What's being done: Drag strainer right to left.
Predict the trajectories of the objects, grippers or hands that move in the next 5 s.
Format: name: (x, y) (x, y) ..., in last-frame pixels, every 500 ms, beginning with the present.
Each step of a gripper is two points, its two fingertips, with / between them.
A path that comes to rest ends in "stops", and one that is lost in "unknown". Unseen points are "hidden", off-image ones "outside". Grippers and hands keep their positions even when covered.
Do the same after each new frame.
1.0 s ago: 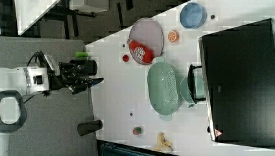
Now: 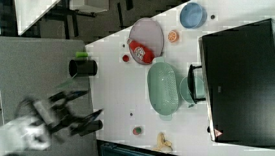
green oval strainer: (163, 89) (163, 89) (163, 89) (162, 89) (159, 89) (149, 92) (140, 96) (132, 97) (126, 96) (119, 96) (116, 95)
black robot gripper: (88, 91)/(104, 109) (120, 88)/(130, 105) (153, 84)/(157, 101) (162, 84)/(164, 101) (156, 85)/(158, 102) (148, 88)/(149, 104) (139, 91)/(140, 107) (132, 93)/(133, 107) (126, 91)/(127, 106) (120, 90)/(121, 104) (117, 91)/(118, 104)

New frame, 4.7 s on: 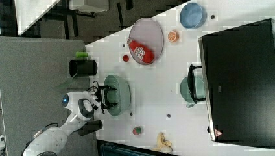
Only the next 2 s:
black robot gripper: (117, 90)/(118, 103) (117, 92)/(118, 105) (109, 89)/(112, 103) (89, 78)/(96, 95) (79, 72)/(89, 90)

